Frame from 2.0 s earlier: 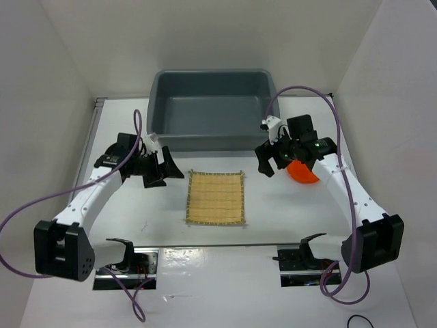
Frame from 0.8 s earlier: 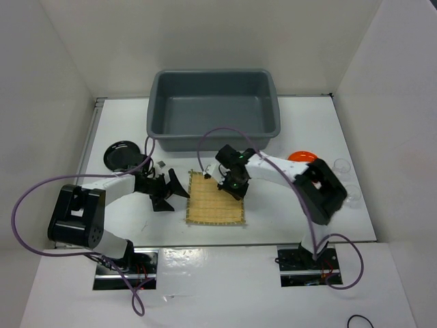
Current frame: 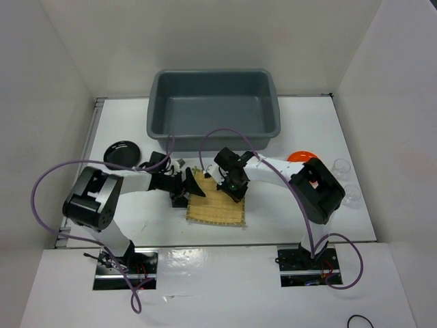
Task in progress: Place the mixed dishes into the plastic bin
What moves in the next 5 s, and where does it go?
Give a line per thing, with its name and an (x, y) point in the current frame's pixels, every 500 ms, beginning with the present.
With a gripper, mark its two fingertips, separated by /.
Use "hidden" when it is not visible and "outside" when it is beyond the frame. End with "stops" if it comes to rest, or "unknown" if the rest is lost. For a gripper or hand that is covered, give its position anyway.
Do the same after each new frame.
bamboo mat: (216, 197) (221, 192) (221, 114) (231, 101) (235, 109) (236, 116) stops
orange plate: (305, 167) (305, 167) (305, 167) (305, 167) (305, 167) (305, 167) hidden (305, 167) (307, 169) (309, 170) (315, 158)
robot's left gripper: (194, 206)/(205, 196) (204, 195)/(205, 195) (198, 132)/(198, 131) (219, 91)/(219, 91) (220, 116)/(220, 115) (214, 127)/(224, 113) (185, 122)/(201, 110) (194, 118)/(221, 115) (155, 168)/(180, 160) (151, 169)/(176, 159) (145, 176)/(168, 165)
robot's right gripper: (236, 201)/(236, 201) (244, 196)/(244, 196) (293, 167)/(297, 164) (293, 180)/(314, 167) (295, 177)/(319, 164) (295, 175)/(321, 163) (286, 180)/(307, 167) (288, 189)/(304, 174) (290, 189)/(304, 175) (296, 179)/(296, 179) (302, 171)/(302, 171)

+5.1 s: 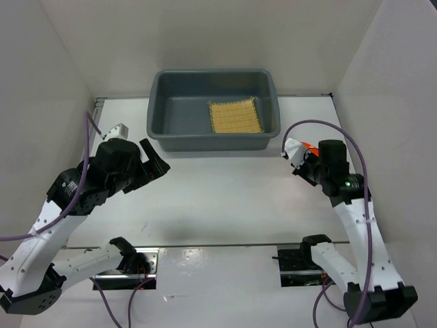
orange plate: (316, 156) (318, 134) hidden (239, 104) (238, 113) stops
black plate: hidden hidden hidden (122, 156) (122, 156) (122, 156) (122, 156) (122, 156) (122, 158) (119, 156) (108, 139)
robot's left gripper: (145, 178)/(168, 166) (145, 177)/(168, 166) (144, 184)/(168, 172) (135, 195)/(158, 182) (136, 204)/(156, 189) (141, 175)/(163, 158) (109, 161)/(122, 141) (107, 181)/(118, 161) (107, 185)/(116, 170) (106, 170)/(106, 170) (103, 58)/(103, 58)
robot's right gripper: (305, 168)/(305, 168) (292, 119)/(292, 119) (233, 113)/(233, 113) (229, 120)/(229, 120) (228, 133)/(234, 118) (239, 90)/(260, 72) (271, 151)/(289, 135) (285, 177)/(308, 163) (288, 174)/(312, 164) stops

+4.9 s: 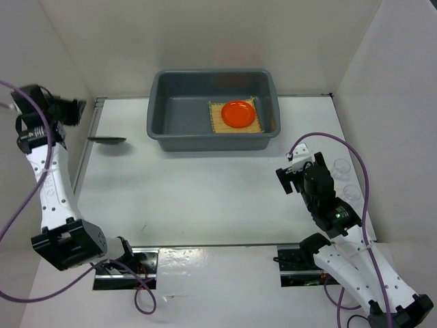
black plate: (107, 139) (109, 137) (110, 137) (111, 137) (112, 137) (120, 137) (121, 141) (124, 142) (126, 141) (121, 138) (159, 72)
robot's left gripper: (86, 102)/(86, 102) (131, 83)/(131, 83) (100, 160)/(105, 141) (105, 161)/(111, 144) (106, 159)/(110, 149) (113, 153)/(113, 153) (114, 158)/(115, 156) (114, 164)/(119, 154) (122, 158)/(123, 153) (121, 152)/(121, 152) (106, 81)/(106, 81)

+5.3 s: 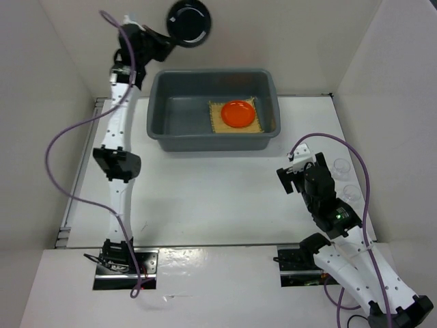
black plate: (188, 23) (231, 100) (242, 112) (239, 114) (233, 115) stops
robot's left gripper: (176, 41)/(176, 41) (218, 108)/(218, 108) (230, 119)/(230, 119) (226, 119)/(226, 119) (218, 119)/(228, 105) (221, 98)/(238, 87) (181, 126)/(207, 121) (150, 174)/(171, 166) (148, 180)/(169, 170) (139, 192)/(158, 180) (137, 198)/(157, 185)
robot's right gripper: (289, 174)/(313, 164) (289, 173)/(314, 164) (289, 173)/(315, 164) (290, 173)/(315, 164) (290, 173)/(315, 164) (293, 172)/(318, 164) (335, 134)/(361, 132) (322, 168)/(344, 163) (324, 170)/(328, 169) (296, 106)/(297, 106) (190, 114)/(191, 112)

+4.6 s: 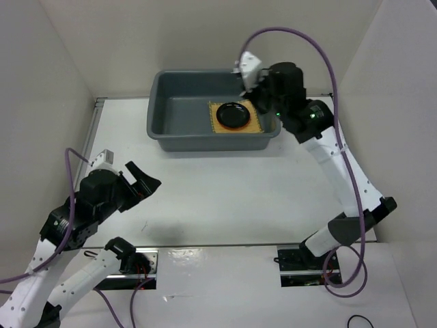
robot's left gripper: (140, 193)/(159, 181) (136, 200)/(155, 187) (134, 209)/(154, 194) (133, 212)/(153, 197) (132, 214)/(152, 198) (141, 213)/(161, 198) (145, 211)/(166, 198) (142, 215)/(160, 200) stops
robot's right gripper: (254, 94)/(255, 93) (191, 129)/(191, 128) (192, 135)/(193, 133) (192, 139)/(196, 129) (284, 74)/(305, 62) (338, 188)/(360, 181) (341, 193)/(360, 189) (339, 197)/(341, 196) (301, 103)/(303, 101) (225, 92)/(227, 90) (202, 108)/(203, 106)

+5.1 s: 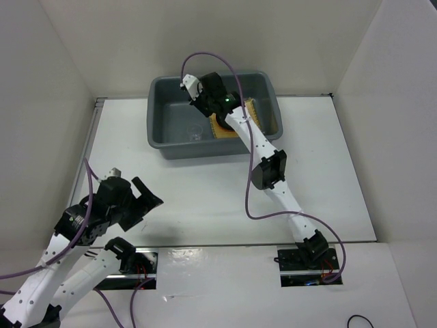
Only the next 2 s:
robot's left gripper: (142, 217)/(161, 201) (144, 218)/(164, 202) (144, 219)/(164, 203) (167, 185)/(171, 181) (169, 159)/(169, 159)
robot's right gripper: (200, 110)/(201, 109) (198, 124)/(200, 120) (191, 119)/(201, 104) (246, 51)/(246, 51) (307, 87)/(320, 82)

